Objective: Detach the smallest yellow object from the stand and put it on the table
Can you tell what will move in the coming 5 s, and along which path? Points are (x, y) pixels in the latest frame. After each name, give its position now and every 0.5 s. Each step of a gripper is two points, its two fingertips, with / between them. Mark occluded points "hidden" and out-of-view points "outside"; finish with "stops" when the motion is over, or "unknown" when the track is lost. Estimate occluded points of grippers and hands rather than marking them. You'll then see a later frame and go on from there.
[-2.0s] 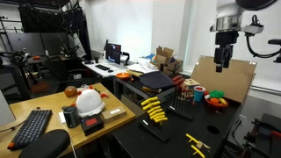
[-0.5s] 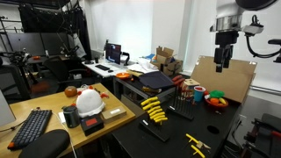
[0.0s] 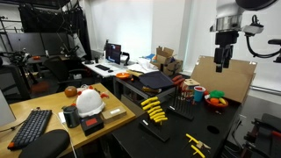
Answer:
gripper: (225, 68)/(218, 72) (225, 69)/(218, 73) (217, 80)/(211, 84) (200, 90)/(196, 94) (193, 92)/(187, 97) (188, 100)/(183, 105) (183, 107)/(180, 113) (177, 109)/(175, 117) (175, 110)/(173, 118) (175, 111)/(172, 119) (175, 112)/(173, 121)

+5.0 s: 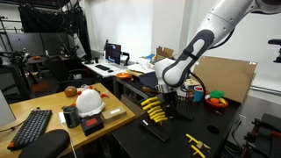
gripper: (175, 112)/(173, 121) (173, 113)/(171, 122) (171, 113)/(170, 122) (170, 114)/(170, 123) (170, 114)/(169, 123) (168, 115)/(167, 124) (168, 117)/(167, 124) (168, 120)/(167, 123) stops

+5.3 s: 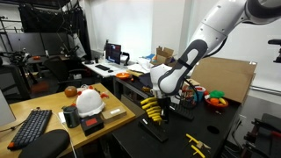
gripper: (167, 121)/(167, 123) (167, 120)/(167, 122) (165, 118)/(165, 120) (166, 118)/(165, 120) (166, 115)/(165, 121) (166, 114)/(164, 122) (168, 116)/(166, 125) (165, 118)/(166, 128) (163, 115)/(165, 125) stops

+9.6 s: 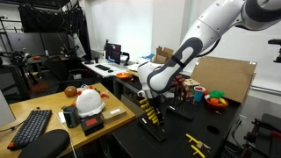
gripper: (160, 119)/(162, 125) (160, 119)/(160, 120) (159, 120)/(159, 120) (158, 121)/(159, 121) (157, 121)/(158, 121) (155, 121)/(155, 122) (153, 117)/(153, 117) (156, 118)/(156, 122) (157, 119)/(156, 128) (157, 120)/(155, 129) (154, 121)/(149, 129)

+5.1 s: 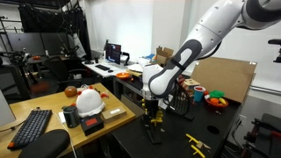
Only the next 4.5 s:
gripper: (154, 120)/(149, 129) (154, 121)/(148, 130) (155, 126)/(148, 137) (157, 123)/(149, 134) (158, 119)/(149, 128) (159, 118)/(150, 127) (161, 118)/(153, 127) (160, 117)/(153, 126) (159, 119)/(153, 127) (158, 122)/(152, 131)

